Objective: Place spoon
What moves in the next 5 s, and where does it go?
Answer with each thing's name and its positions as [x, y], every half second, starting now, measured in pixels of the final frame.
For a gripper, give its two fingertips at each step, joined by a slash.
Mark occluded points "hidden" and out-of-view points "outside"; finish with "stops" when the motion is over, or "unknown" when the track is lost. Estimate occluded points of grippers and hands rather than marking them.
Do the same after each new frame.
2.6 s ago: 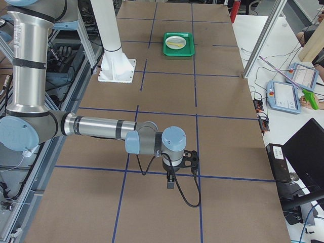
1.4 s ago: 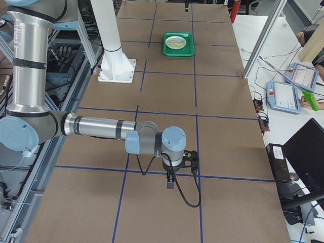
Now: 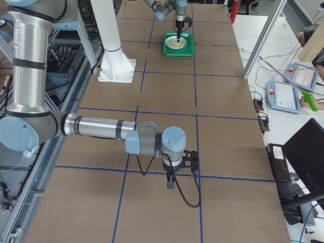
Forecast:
yellow plastic spoon: [175, 44] [175, 44] [175, 44] [175, 44] [175, 44] [175, 41] [175, 38] [179, 31] [178, 37] [176, 43] [175, 49]
robot's left gripper: [178, 39]/[177, 44] [176, 43]/[175, 47] [176, 44]/[175, 48] [176, 45]/[175, 48] [175, 45]/[175, 48] [175, 46]/[175, 47] [175, 40]/[175, 41] [179, 33]/[179, 34] [179, 39]/[179, 40] [177, 48]/[177, 49] [174, 52]/[174, 53]

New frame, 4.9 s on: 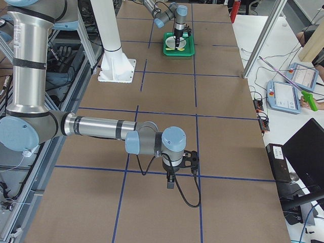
robot's left gripper: [174, 52]/[174, 53] [175, 53]/[175, 54] [175, 53]/[175, 55] [178, 47]/[179, 50] [187, 29]/[187, 34] [195, 10]/[193, 15] outside/[188, 2] outside/[182, 1] stops

